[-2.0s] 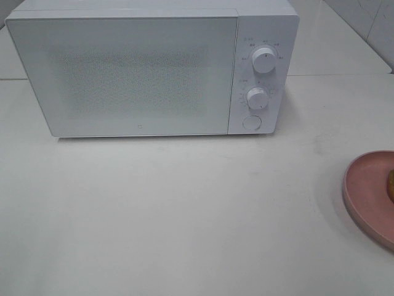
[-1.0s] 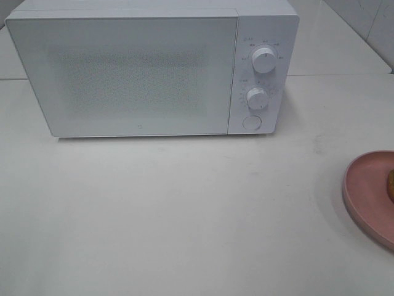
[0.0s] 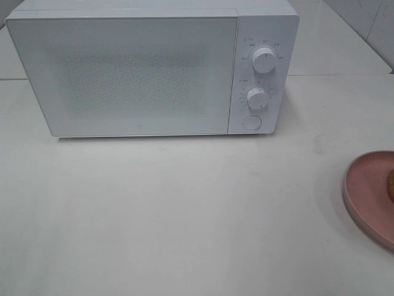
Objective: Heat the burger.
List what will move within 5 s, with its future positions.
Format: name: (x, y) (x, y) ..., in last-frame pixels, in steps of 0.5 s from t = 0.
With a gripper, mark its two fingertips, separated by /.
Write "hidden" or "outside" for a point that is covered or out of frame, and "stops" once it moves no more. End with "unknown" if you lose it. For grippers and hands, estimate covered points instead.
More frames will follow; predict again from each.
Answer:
black robot gripper: outside outside outside (330, 98)/(334, 89) (304, 112)/(308, 104) (281, 130)/(285, 123) (270, 140)/(274, 134) (274, 128)/(279, 124) (288, 133)/(291, 129) (286, 149)/(288, 144) (263, 132)/(265, 128)

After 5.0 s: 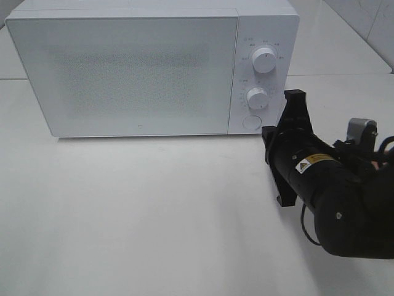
white microwave door: (130, 75) (130, 75) (130, 75) (130, 75) (130, 75) (130, 75) (129, 90) (98, 123) (91, 128) stops
black robot gripper: (263, 132)/(265, 128) (252, 136)/(254, 133) (255, 119)/(257, 115) (249, 124)/(251, 120) (251, 124)/(252, 120) (249, 123)/(250, 120) (249, 123)/(250, 119) (249, 123)/(250, 119) (248, 121)/(249, 117) (247, 120)/(249, 116) (242, 139)/(244, 135)

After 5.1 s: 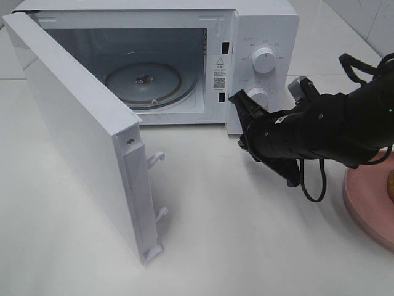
pink plate: (388, 200) (388, 200) (388, 200) (388, 200) (388, 200) (388, 200) (388, 200) (388, 200) (388, 199) (389, 196) (390, 187)
black robot gripper: (240, 144)/(243, 140) (249, 167)/(257, 165) (288, 178)/(301, 176) (334, 177)/(355, 173) (336, 196)/(375, 187) (331, 219)/(389, 205) (328, 229)/(379, 217) (340, 229)/(370, 220) (357, 225)/(368, 218) (363, 226)/(372, 217) (366, 220)/(374, 211)

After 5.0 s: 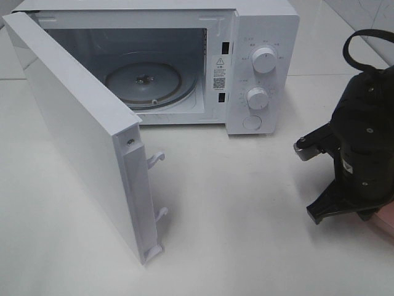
pink plate: (390, 187) (391, 181) (392, 176) (389, 174) (372, 173) (347, 173) (317, 164) (274, 164) (253, 152) (242, 143) (233, 145)
burger: hidden hidden hidden (390, 147) (374, 145) (348, 142) (310, 129) (263, 128) (239, 118) (225, 111) (214, 114)
black robot gripper: (366, 220)/(374, 211) (377, 223)/(382, 208) (381, 226)/(385, 208) (379, 224)/(382, 207) (371, 220)/(374, 204) (363, 216)/(365, 199) (339, 203)/(341, 188) (304, 199)/(306, 184) (287, 183)/(289, 169) (278, 171)/(281, 158) (275, 170)/(278, 158)

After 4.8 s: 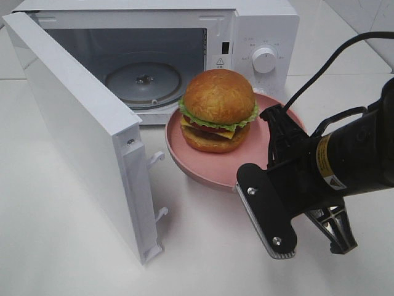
pink plate: (236, 142) (228, 149) (218, 142) (205, 126) (189, 117) (167, 105) (152, 101) (139, 86) (134, 80) (130, 76) (136, 74)
burger: (218, 110) (208, 120) (199, 114) (187, 100) (170, 92) (148, 81) (136, 79) (127, 64) (122, 60) (119, 56) (127, 55)
black robot gripper: (276, 168)/(278, 155) (274, 173)/(277, 161) (268, 165)/(272, 153) (253, 146)/(257, 134) (232, 133)/(235, 122) (205, 120)/(208, 109) (185, 113)/(188, 103) (167, 97)/(171, 88) (160, 91)/(163, 83) (152, 87)/(155, 79) (155, 86)/(158, 77)

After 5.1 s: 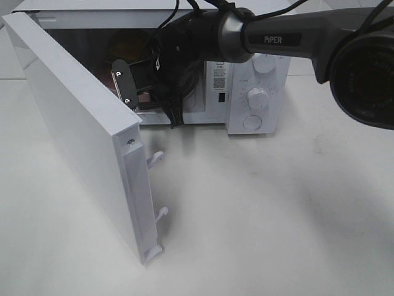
black robot gripper: (156, 86)/(159, 77) (157, 88)/(161, 72) (164, 116)/(166, 65) (175, 119)/(180, 57) (191, 113)/(197, 49) (209, 108)/(220, 46) (248, 127)/(266, 68) (305, 151)/(326, 108) (364, 182)/(392, 154) outside outside

